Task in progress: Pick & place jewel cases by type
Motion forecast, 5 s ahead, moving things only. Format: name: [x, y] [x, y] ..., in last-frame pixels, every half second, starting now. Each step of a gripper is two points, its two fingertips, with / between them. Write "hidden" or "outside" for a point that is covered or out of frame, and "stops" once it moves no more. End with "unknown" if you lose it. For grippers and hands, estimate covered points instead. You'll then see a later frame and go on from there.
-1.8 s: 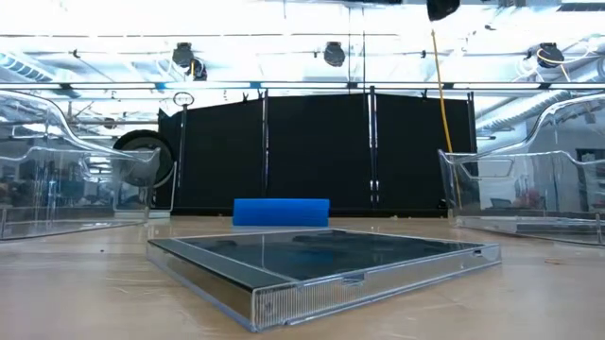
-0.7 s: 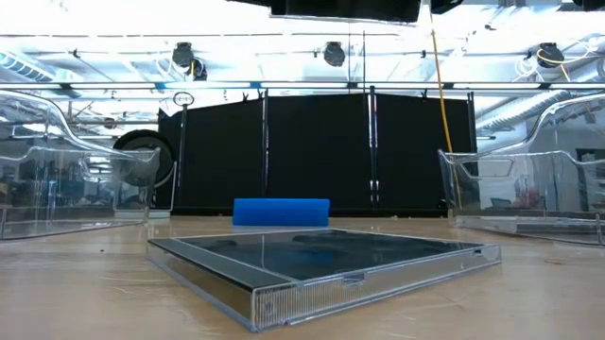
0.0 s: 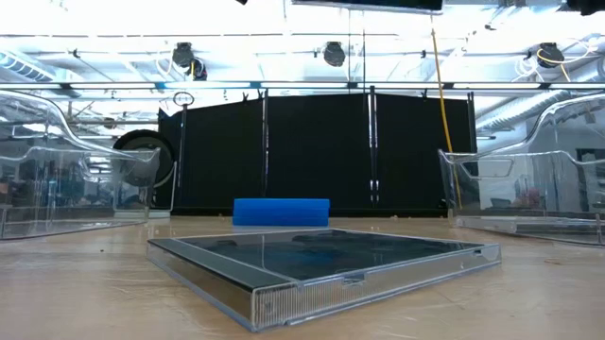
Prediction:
clear jewel case with black tray: [367, 0] [441, 60] [491, 60] [537, 55] [571, 98] [552, 130] [546, 132] [564, 151] [567, 163] [559, 193] [554, 210]
clear plastic bin: [539, 176] [552, 176] [564, 179] [569, 183] [564, 183] [551, 182] stops
robot's left gripper: outside [265, 5]/[261, 3] [262, 10]/[258, 10] [252, 26]/[248, 26] [252, 26]/[248, 26] [252, 26]/[248, 26] [252, 26]/[248, 26] [252, 26]/[248, 26] [251, 27]/[247, 27] [248, 32]/[243, 31] [239, 31]/[231, 23]
robot's right gripper: outside [483, 11]/[482, 12] [527, 46]/[525, 47] [563, 7]/[562, 8] outside [581, 114]/[581, 113] [568, 106]/[568, 105] [588, 129]/[588, 129] [597, 143]/[592, 139] outside outside

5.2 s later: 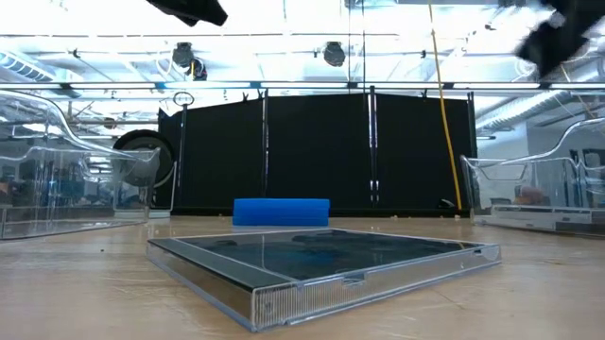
clear jewel case with black tray: [314, 263] [314, 263] [314, 263] [314, 263] [338, 256] [372, 245] [373, 240] [366, 215] [364, 176] [363, 137] [357, 139]
robot's left gripper: [228, 17]/[210, 2] [181, 169]/[144, 172] [114, 136]/[55, 103] [46, 235]/outside [234, 269]/[229, 253] [258, 269]/[264, 268] [259, 264]/[265, 267] [260, 262]/[265, 265] [276, 252]/[281, 255] [292, 242]/[299, 245] [292, 242]/[299, 244]
robot's right gripper: [555, 34]/[529, 65] outside [472, 56]/[434, 74] [426, 164]/[425, 164] [416, 202]/[416, 202] [429, 221]/[429, 221] [426, 221]/[426, 221] [415, 197]/[415, 197] [372, 98]/[372, 98] [375, 109]/[375, 109] [377, 103]/[366, 107]

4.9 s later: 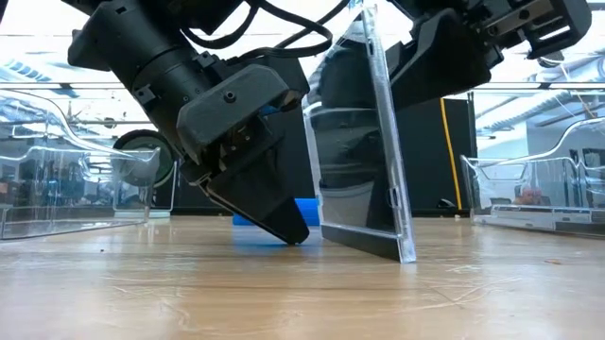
clear jewel case with black tray: [357, 139] [357, 139] [357, 139] [357, 139] [357, 139] [364, 136] [370, 138] [454, 219] [475, 239] [488, 239] [501, 240]
robot's left gripper: [292, 242]/[299, 244] [292, 242]/[298, 244] [291, 242]/[298, 244] [291, 242]/[298, 245] [291, 243]/[297, 246] [290, 244]/[297, 246] [291, 249]/[298, 249] [294, 253]/[301, 250] [288, 259]/[293, 255] [306, 249]/[309, 244] [317, 240]/[322, 235]
robot's right gripper: [375, 102]/[367, 105] [382, 91]/[359, 90] [404, 56]/[375, 44] [415, 11]/outside [362, 53]/[343, 9] [364, 57]/[343, 14] [363, 81]/[342, 43] [372, 109]/[352, 76] [449, 147]/[421, 132] [561, 237]/[526, 225] [586, 187]/[563, 182]

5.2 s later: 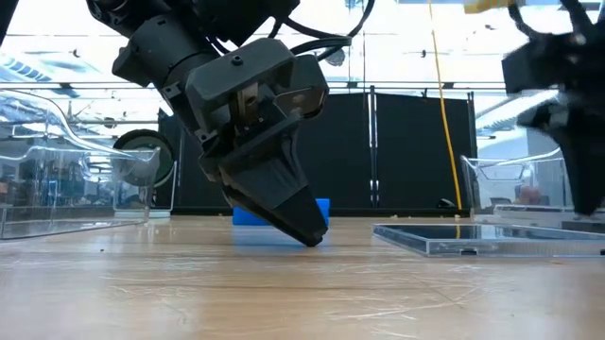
clear jewel case with black tray: [554, 210] [548, 192] [549, 202] [550, 210] [550, 210] [547, 210] [530, 210] [511, 209] [492, 209] [486, 210] [486, 210]
clear jewel case with black tray: [501, 240] [477, 240] [478, 240] [481, 240] [487, 240] [492, 241] [488, 239] [471, 228] [454, 218] [419, 203] [389, 178]
clear plastic bin: [553, 181] [541, 170] [546, 176] [550, 181] [550, 181] [547, 181] [534, 177] [525, 175] [516, 174] stops
robot's left gripper: [321, 237]/[326, 232] [329, 230]/[335, 224] [328, 231]/[334, 225] [325, 232]/[330, 227] [327, 229]/[328, 229] [328, 229]/[328, 228] [330, 227]/[330, 226] [334, 224]/[335, 222] [334, 222]/[335, 221] [336, 218]/[339, 217] [343, 211]/[346, 210]
robot's right gripper: [591, 216]/[567, 209] [561, 232]/[539, 225] [559, 216]/[534, 212] [528, 158]/[517, 159] [557, 229]/[556, 229] [558, 207]/[558, 207] [534, 239]/[534, 239] [520, 238]/[520, 238] [515, 198]/[515, 198] [486, 181]/[486, 181] [429, 136]/[429, 136]

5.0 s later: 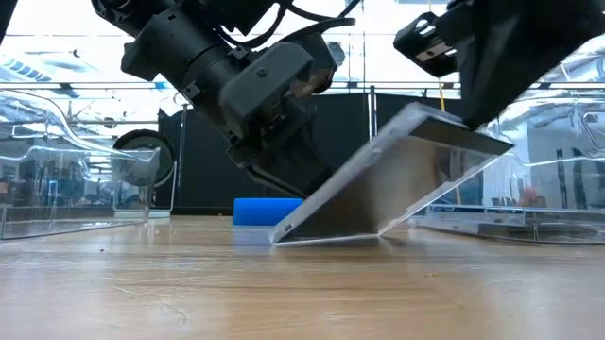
clear jewel case with black tray: [486, 210] [486, 210] [486, 210] [486, 210] [486, 210] [502, 210] [501, 210] [496, 210] stops
clear jewel case with black tray: [389, 178] [350, 165] [287, 235] [287, 235] [287, 235] [320, 236] [319, 234] [310, 231] [304, 230] [304, 230] [317, 228]
clear plastic bin: [512, 174] [512, 174] [512, 174] [512, 174] [512, 174] [508, 172] [504, 174] [501, 178] stops
robot's left gripper: [343, 211]/[346, 210] [350, 150]/[353, 147] [300, 40]/[299, 34] [191, 198]/[185, 200] [217, 216]/[183, 244] [256, 220]/[227, 243] [290, 234]/[278, 254] [310, 240]/[310, 240] [296, 159]/[296, 159] [280, 178]/[268, 195] [300, 207]/[282, 247]
robot's right gripper: [429, 136]/[429, 136] [386, 97]/[386, 97] [391, 86]/[391, 86] [400, 98]/[400, 98] [408, 151]/[408, 151] [395, 177]/[387, 175] [400, 173]/[390, 171] [408, 92]/[397, 97] [406, 86]/[398, 89] stops

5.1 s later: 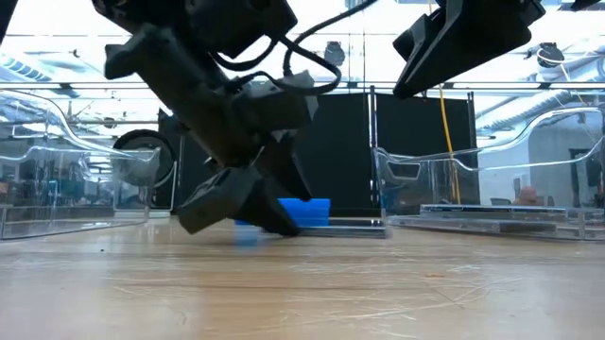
clear jewel case with black tray: [320, 228] [337, 227] [325, 230] [302, 234] [302, 234] [286, 233] [279, 232] [285, 232] [285, 233] [283, 232] [289, 230]
robot's left gripper: [299, 210]/[284, 247] [292, 249]/[291, 250] [277, 235]/[277, 235] [278, 100]/[278, 100] [188, 182]/[187, 183] [215, 221]/[215, 221] [228, 234]/[226, 235] [232, 233]/[230, 234] stops
robot's right gripper: [406, 85]/[397, 88] [406, 85]/[397, 88] [406, 85]/[397, 88] [410, 111]/[400, 112] [408, 222]/[397, 213] [373, 220]/[364, 209] [358, 208]/[350, 196] [386, 227]/[377, 217] [368, 225]/[363, 220] [351, 216]/[347, 212] [341, 198]/[339, 194]

